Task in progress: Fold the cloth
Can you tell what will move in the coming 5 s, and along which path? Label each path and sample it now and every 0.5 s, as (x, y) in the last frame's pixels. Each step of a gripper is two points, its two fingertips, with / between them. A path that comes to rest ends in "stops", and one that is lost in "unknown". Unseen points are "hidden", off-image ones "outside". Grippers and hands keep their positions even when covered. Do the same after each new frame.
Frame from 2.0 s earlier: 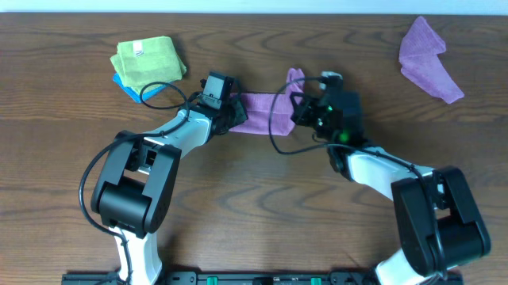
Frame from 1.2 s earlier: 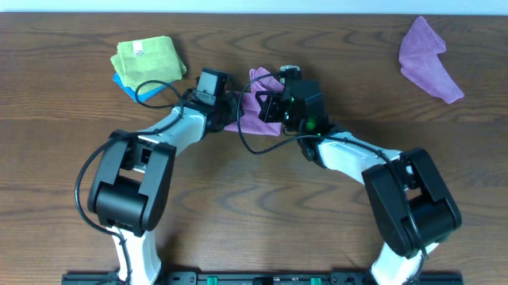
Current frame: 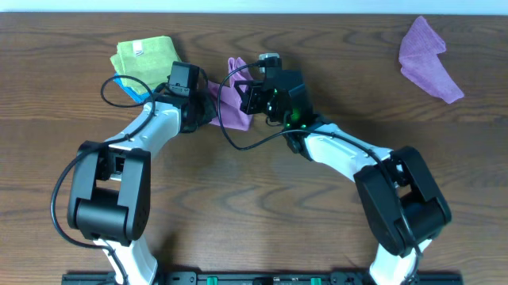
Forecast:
purple cloth: (229, 101) (226, 100) (221, 101) (219, 104) (219, 105) (220, 105) (221, 105) (221, 105) (221, 105) (218, 99) (198, 66)
robot's left gripper: (208, 113)/(208, 113) (206, 117)/(207, 117) (204, 116)/(204, 116) (192, 99)/(193, 99) (175, 95)/(179, 93) (156, 104)/(184, 90) (165, 111)/(194, 92) (182, 120)/(207, 99) (196, 126)/(219, 106) (209, 117)/(221, 104) (222, 89)/(222, 89)
robot's right gripper: (235, 84)/(235, 84) (230, 82)/(230, 82) (214, 86)/(214, 86) (208, 93)/(216, 92) (193, 97)/(215, 95) (229, 86)/(259, 84) (290, 115)/(327, 105) (334, 189)/(372, 180) (337, 197)/(376, 187) (336, 205)/(374, 197) (336, 206)/(374, 198)

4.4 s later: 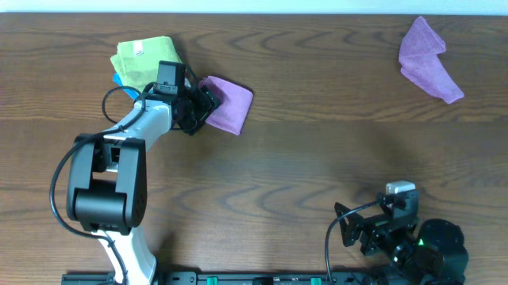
purple cloth: (222, 105) (202, 72) (183, 40) (165, 15) (156, 24) (154, 36) (154, 49) (151, 59) stops
robot's left gripper: (207, 120)/(222, 103) (221, 96)/(222, 96) (191, 19)/(191, 18) (142, 4)/(143, 3) (146, 19)/(146, 19) (147, 34)/(148, 34) (148, 56)/(148, 55) (139, 67)/(140, 67) (127, 73)/(140, 64) (117, 64)/(138, 51) (118, 50)/(132, 40)

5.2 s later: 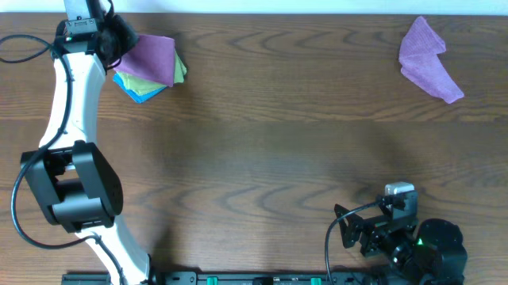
robot's left gripper: (127, 36)/(129, 34) (155, 38)/(155, 37) (157, 42)/(157, 42) (158, 45)/(158, 44) (157, 51)/(158, 51) (151, 41)/(151, 41) (143, 23)/(143, 22) (119, 35)/(150, 15) (109, 52)/(133, 38) (97, 85)/(138, 71) (101, 76)/(144, 64)

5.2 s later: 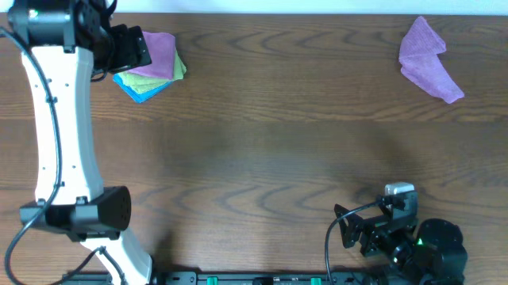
robot's left gripper: (97, 69)/(142, 57) (92, 63)/(139, 51) (108, 91)/(151, 81) (116, 154)/(157, 145) (120, 179)/(162, 176) (125, 197)/(165, 195) (125, 203)/(166, 203) stops
robot's right gripper: (336, 206)/(374, 198) (336, 206)/(374, 198) (336, 206)/(374, 198) (336, 207)/(374, 198) (336, 207)/(374, 198) (336, 207)/(374, 198) (336, 207)/(374, 198) (336, 207)/(374, 198) (336, 208)/(374, 200) (346, 195)/(386, 189) (350, 194)/(392, 190)

